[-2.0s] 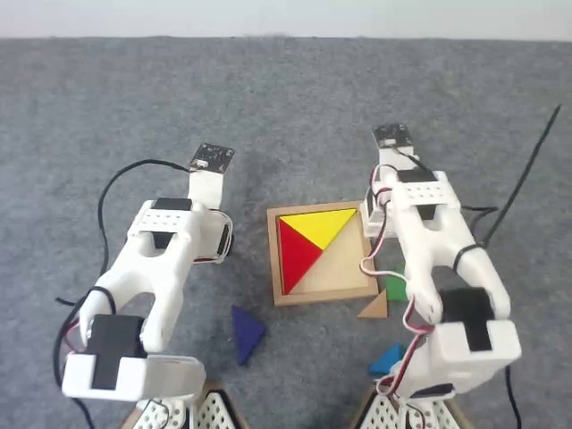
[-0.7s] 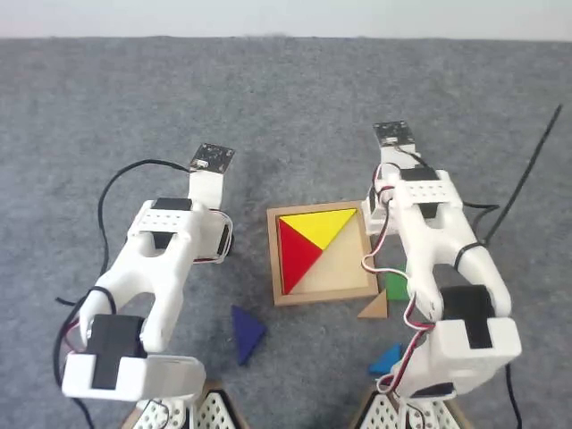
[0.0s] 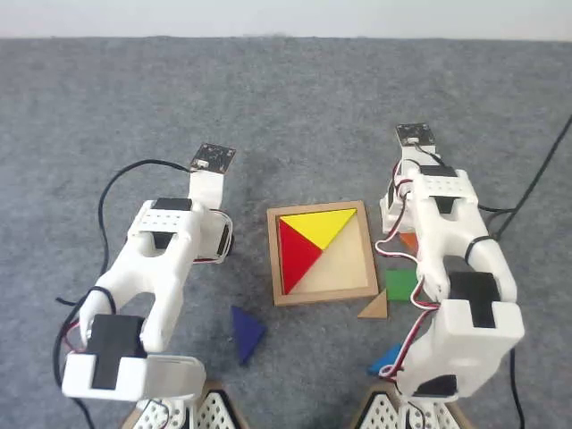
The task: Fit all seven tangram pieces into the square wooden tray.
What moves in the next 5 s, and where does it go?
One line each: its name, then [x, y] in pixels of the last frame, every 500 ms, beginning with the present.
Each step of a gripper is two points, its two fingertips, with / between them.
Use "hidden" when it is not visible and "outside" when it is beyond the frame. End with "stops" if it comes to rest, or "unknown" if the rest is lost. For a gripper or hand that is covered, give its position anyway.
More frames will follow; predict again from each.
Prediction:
orange parallelogram: [414, 235] [417, 233] [417, 233] [423, 234] [426, 234] [428, 235] [428, 234] [427, 231] [406, 225] [325, 265] [324, 266]
right gripper: [404, 231]/[426, 231] [407, 232]/[429, 232] [398, 230]/[424, 229] [414, 230]/[437, 230] [420, 233]/[442, 234] [418, 226]/[442, 226] [418, 223]/[440, 225] [420, 230]/[435, 232] [395, 228]/[410, 227] [333, 246]/[345, 241] [329, 263]/[340, 258]

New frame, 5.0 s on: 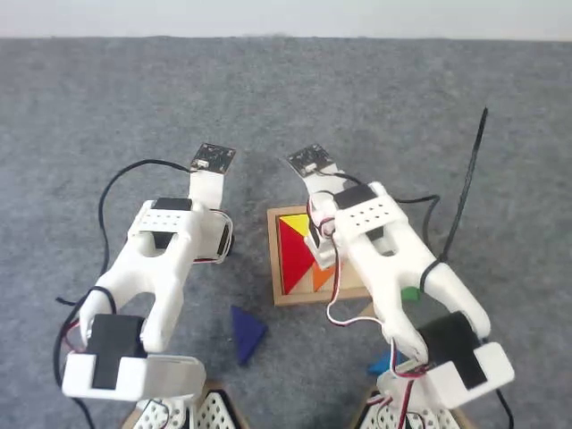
large red triangle: [297, 255] [297, 255] [297, 255] [302, 254] [306, 254] stops
orange parallelogram: [324, 266] [325, 270] [340, 270] [354, 270] hidden hidden hidden [366, 260] hidden hidden [364, 248]
green square: [402, 285] [402, 285] [402, 285] [406, 285] [411, 284] [414, 283] hidden hidden [414, 283] hidden [414, 283]
right gripper: [329, 263]/[340, 258] [310, 280]/[321, 274] [320, 278]/[331, 273] [333, 265]/[344, 260] [348, 271]/[359, 266] [357, 274]/[368, 270] [355, 268]/[366, 264] [353, 253]/[364, 249] [356, 281]/[367, 277] [354, 286]/[365, 282] [353, 257]/[364, 253]

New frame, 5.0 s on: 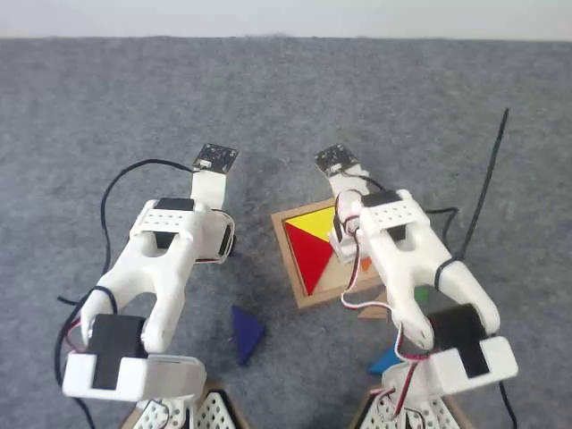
orange parallelogram: [364, 248] hidden hidden hidden [358, 222] [356, 218] stops
right gripper: [353, 257]/[364, 253] [356, 268]/[366, 264] [357, 278]/[368, 274] [360, 272]/[370, 268] [362, 255]/[373, 252] [362, 253]/[373, 249] [367, 261]/[378, 257] [368, 263]/[379, 259] [380, 257]/[391, 255] [402, 264]/[413, 262] [391, 284]/[403, 281]

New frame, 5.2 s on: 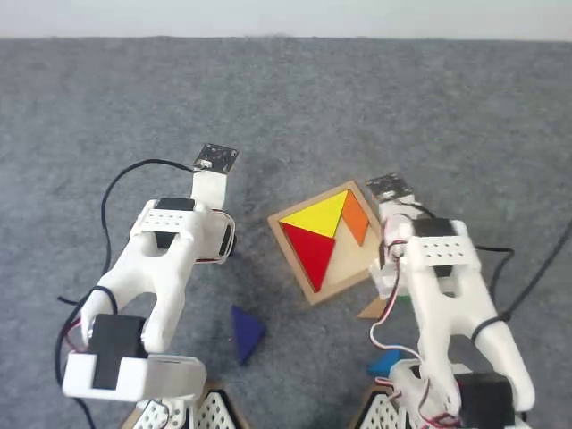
right gripper: [387, 291]/[399, 289] [365, 311]/[384, 304] [365, 318]/[386, 310] [358, 317]/[379, 307] [365, 310]/[381, 303] [377, 294]/[391, 288] [360, 273]/[371, 265] [343, 253]/[350, 241] [330, 237]/[336, 223] [332, 239]/[342, 227] [334, 240]/[349, 231]

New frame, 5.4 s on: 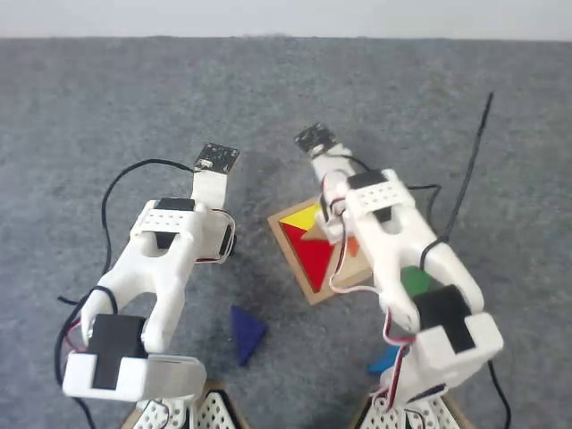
small tan triangle: [317, 232] [314, 234] [312, 236] [311, 237] [311, 237] [311, 237] [312, 244] stops
right gripper: [336, 241]/[354, 234] [343, 243]/[359, 237] [351, 245]/[364, 240] [354, 239]/[365, 235] [353, 219]/[363, 216] [320, 226]/[331, 221] [331, 241]/[341, 236] [339, 242]/[349, 237] [350, 244]/[361, 239] [362, 246]/[373, 242] [367, 243]/[378, 240]

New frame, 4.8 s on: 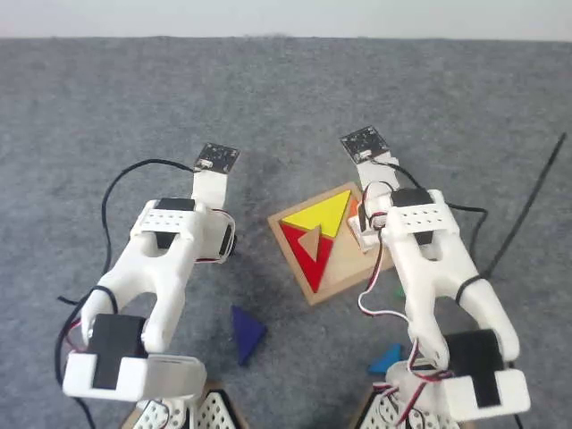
small tan triangle: [311, 243] [311, 243] [311, 243] hidden hidden hidden hidden hidden hidden hidden [346, 241]
right gripper: [369, 247]/[380, 243] [365, 232]/[375, 229] [334, 238]/[345, 233] [308, 258]/[319, 252] [316, 257]/[327, 251] [332, 251]/[343, 246] [340, 248]/[351, 243] [345, 256]/[356, 250] [347, 258]/[358, 253] [349, 251]/[359, 247] [349, 248]/[360, 243]

